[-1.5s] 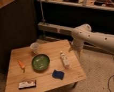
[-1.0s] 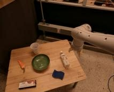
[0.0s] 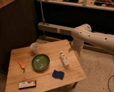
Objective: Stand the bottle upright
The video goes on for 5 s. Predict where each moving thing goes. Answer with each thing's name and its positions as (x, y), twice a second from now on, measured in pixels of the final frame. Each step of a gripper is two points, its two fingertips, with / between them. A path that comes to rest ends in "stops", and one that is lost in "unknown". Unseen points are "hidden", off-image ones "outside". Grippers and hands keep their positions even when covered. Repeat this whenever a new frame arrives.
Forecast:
robot's right gripper: (69, 51)/(79, 56) (69, 51)/(79, 56) (68, 50)/(79, 55) (67, 41)/(77, 43) (68, 35)/(77, 37) (66, 36)/(75, 37) (65, 39)/(73, 41) (63, 43)/(71, 43) (61, 45)/(68, 46) (58, 48)/(65, 48) (57, 49)/(64, 48)

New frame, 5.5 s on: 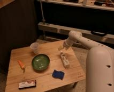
robot's right gripper: (58, 50)/(65, 49) (57, 50)/(64, 50) (57, 51)/(64, 50) (56, 52)/(63, 51) (56, 51)/(63, 50) (57, 51)/(64, 50) (57, 52)/(64, 51) (56, 53)/(63, 51) (56, 53)/(63, 51) (56, 53)/(62, 52) (59, 53)/(60, 52)

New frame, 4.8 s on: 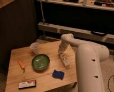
small plastic bottle with white cap: (64, 60) (65, 59) (65, 55) (65, 53) (65, 53) (63, 54) (61, 53) (60, 53) (59, 52) stops
robot's right gripper: (58, 53)/(61, 52) (60, 52)/(60, 51) (61, 47)/(61, 47) (61, 44)/(62, 44) (62, 43)/(62, 43) (62, 44)/(62, 44) (60, 42)/(61, 42) (59, 44)/(59, 43) (58, 43)/(58, 43) (56, 44)/(59, 42) (54, 46)/(62, 41)

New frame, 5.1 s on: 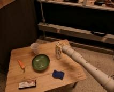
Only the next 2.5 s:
small plastic bottle with white cap: (58, 51) (58, 52) (58, 53) (60, 54) (58, 52) (59, 52)
robot's right gripper: (54, 46)/(62, 41) (54, 46)/(63, 41) (59, 43)/(69, 37) (58, 41)/(69, 34) stops

